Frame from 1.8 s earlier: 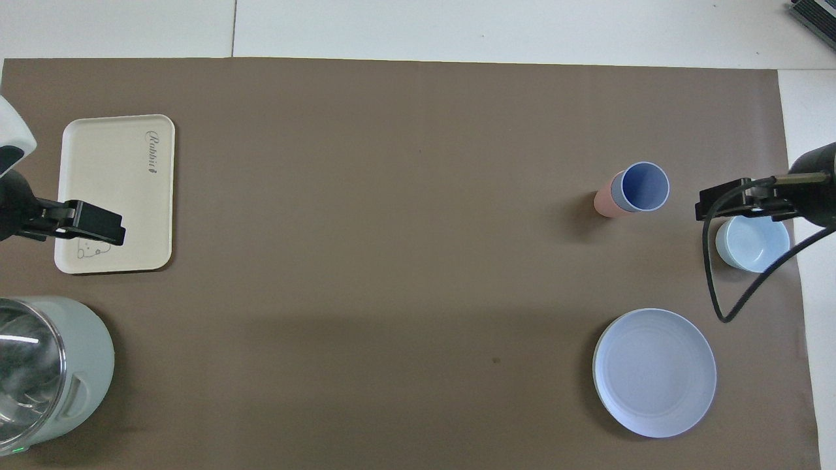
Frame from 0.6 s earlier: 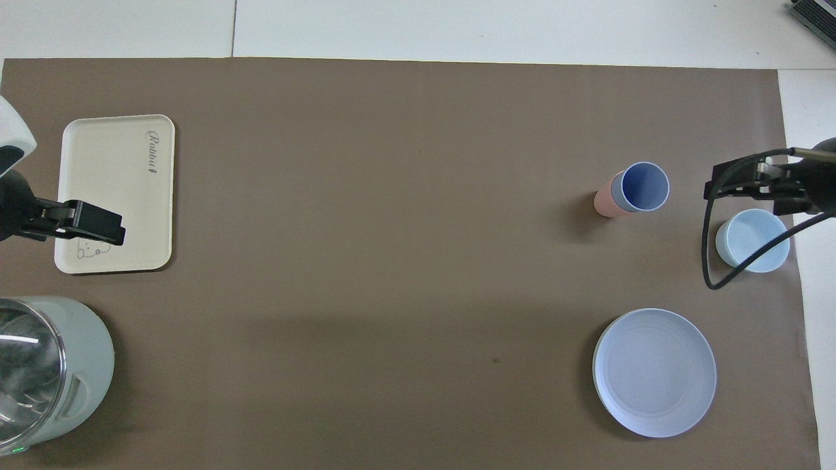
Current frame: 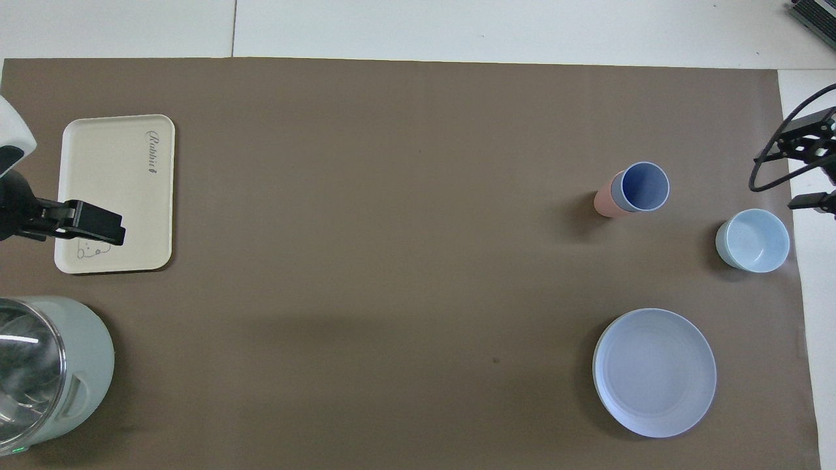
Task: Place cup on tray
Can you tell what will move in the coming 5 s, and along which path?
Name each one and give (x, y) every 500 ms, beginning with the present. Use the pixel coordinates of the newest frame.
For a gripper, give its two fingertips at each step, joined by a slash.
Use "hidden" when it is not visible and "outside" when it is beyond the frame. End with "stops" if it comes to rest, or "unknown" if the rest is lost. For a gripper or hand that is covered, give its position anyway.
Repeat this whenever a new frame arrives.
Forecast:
blue cup: (636, 191) (636, 191) (636, 191) (636, 191) (636, 191) (636, 191) (636, 191) (633, 190) (627, 192) (618, 196) (599, 195)
pink cup: (624, 195) (624, 195) (624, 195) (624, 195) (624, 195) (624, 195) (624, 195) (622, 194) (618, 195) (611, 198) (596, 196)
robot's left gripper: (116, 235)/(43, 232) (116, 235)/(43, 232) (116, 235)/(43, 232) (116, 235)/(43, 232) (116, 229)/(43, 226) (120, 220)/(48, 217) (122, 222)/(51, 219) (126, 224)/(55, 221) (127, 226)/(57, 223) (128, 222)/(57, 220) (167, 192)/(104, 205)
robot's right gripper: (794, 200)/(762, 157) (758, 190)/(737, 146) (717, 199)/(704, 152) (696, 209)/(686, 163) (663, 216)/(652, 172) (639, 222)/(633, 178) (632, 220)/(627, 175) (620, 216)/(619, 171) (608, 221)/(607, 176) (600, 222)/(599, 182) (587, 219)/(584, 180)

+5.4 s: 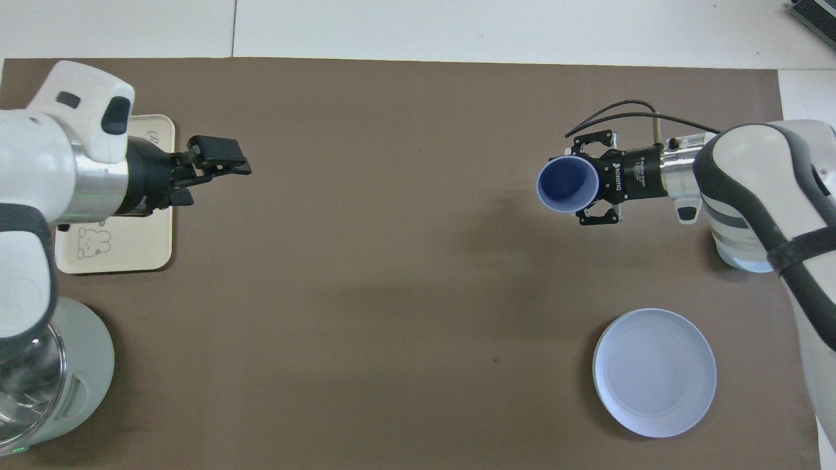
blue cup: (568, 184) (505, 180) (486, 178) (467, 176) (462, 175) (457, 168) (436, 160) (335, 155) (162, 164) (81, 191) (92, 209)
pink cup: (570, 185) (511, 181) (493, 181) (476, 180) (471, 179) (473, 176) (483, 171) (531, 164) (606, 176) (631, 190) (630, 197)
robot's left gripper: (241, 165)/(187, 194) (360, 189)/(310, 221) (422, 195)/(383, 221) (447, 190)/(414, 213) (449, 180)/(428, 197) (439, 184)/(437, 186) (415, 175)/(412, 177) (320, 172)/(318, 174) (111, 171)/(109, 172) (33, 199)/(31, 200) (63, 213)/(61, 214)
robot's right gripper: (554, 205)/(550, 163) (499, 205)/(497, 161) (473, 212)/(472, 166) (467, 204)/(469, 158) (461, 205)/(463, 158) (463, 202)/(466, 155) (467, 199)/(470, 153) (520, 191)/(525, 147) (589, 205)/(592, 166) (612, 212)/(614, 174) (609, 219)/(608, 182)

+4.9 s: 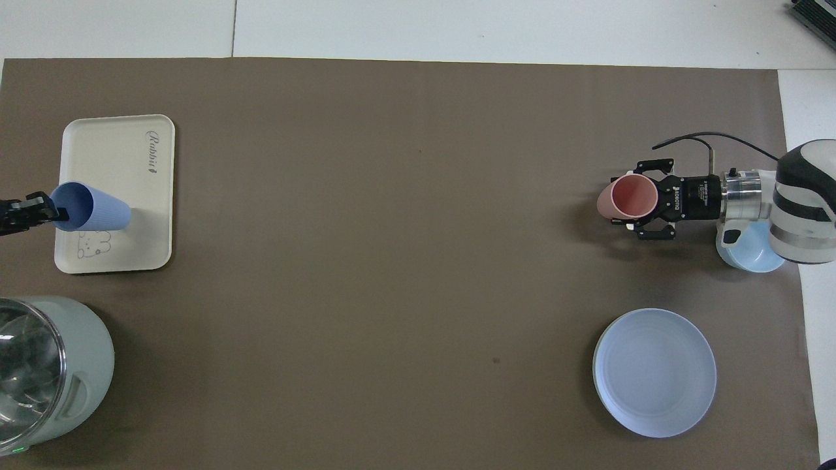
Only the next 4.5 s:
robot's left gripper: (60, 213)/(58, 214) (79, 204)/(57, 213) (82, 173)/(31, 183) (177, 197)/(121, 196) (198, 224)/(137, 218) (137, 220)/(67, 214) (126, 223)/(56, 221) (124, 224)/(54, 223) (113, 223)/(43, 224) (113, 223)/(42, 228)
robot's right gripper: (609, 219)/(608, 183) (615, 219)/(615, 182) (629, 224)/(629, 180) (665, 225)/(667, 181) (717, 224)/(698, 181) (737, 205)/(698, 170) (722, 202)/(667, 179) (730, 217)/(663, 207) (757, 211)/(686, 206) (765, 201)/(691, 196)

